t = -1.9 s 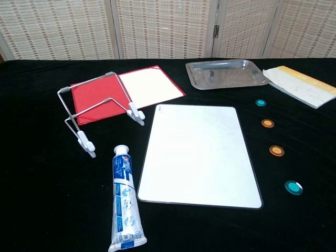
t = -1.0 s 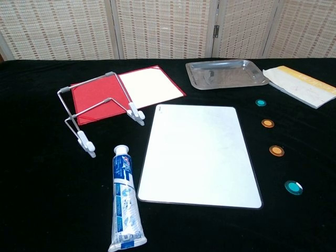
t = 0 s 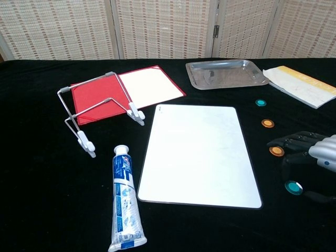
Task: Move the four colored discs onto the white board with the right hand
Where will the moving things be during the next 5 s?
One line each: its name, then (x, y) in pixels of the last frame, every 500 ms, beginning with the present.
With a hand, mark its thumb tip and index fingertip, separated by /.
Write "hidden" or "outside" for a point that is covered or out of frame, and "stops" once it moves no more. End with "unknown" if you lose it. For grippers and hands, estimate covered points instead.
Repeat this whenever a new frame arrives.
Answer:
teal disc: (293, 187) (293, 186) (291, 181) (247, 167) (201, 172) (192, 174) stops
teal disc: (261, 103) (261, 103) (261, 103) (261, 103) (261, 103) (261, 103) (261, 103) (261, 103) (261, 103) (261, 101) (249, 104)
right robot hand: (305, 193)/(286, 181) (302, 194)/(284, 180) (300, 188)/(283, 175) (255, 174)/(238, 162) (209, 173)/(186, 159) (236, 131)/(215, 112) (265, 103)/(250, 87) (267, 104)/(257, 93) (265, 106)/(257, 99) (266, 104)/(257, 98) (254, 108)/(243, 101)

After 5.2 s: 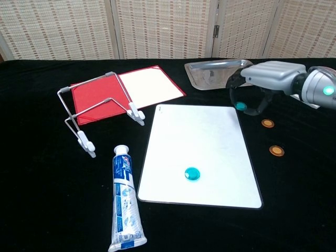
teal disc: (240, 106) (228, 155) (219, 168) (214, 172) (212, 173) stops
orange disc: (277, 151) (277, 151) hidden hidden (277, 151) (277, 151) (277, 151) (277, 151) (272, 147) (239, 137) (200, 135)
right robot hand: (246, 111)/(234, 103) (237, 161)/(219, 153) (228, 173)/(210, 166) (222, 174)/(203, 166) (238, 161)/(215, 150) (273, 146)/(251, 134) (286, 154)/(267, 143) (286, 157)/(270, 146) (279, 153)/(264, 143) (245, 144)/(231, 134) (206, 139)/(191, 128)

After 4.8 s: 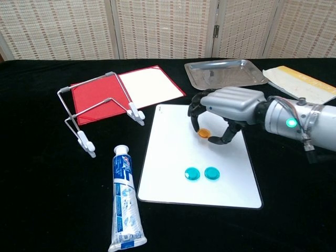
orange disc: (204, 133) (193, 138) (186, 140) stops
orange disc: hidden hidden hidden (268, 123) (268, 123) (268, 121) (252, 119) (217, 126) (203, 136) (203, 140) (203, 140)
right robot hand: (209, 139)/(197, 131) (200, 138)/(181, 124) (222, 127)/(202, 111) (269, 117)/(254, 104) (275, 127)/(263, 116) (273, 126)/(262, 117) (256, 125)/(245, 116) (221, 133)/(210, 124) (207, 141)/(194, 132) (215, 129)/(197, 115) (228, 108)/(208, 89)

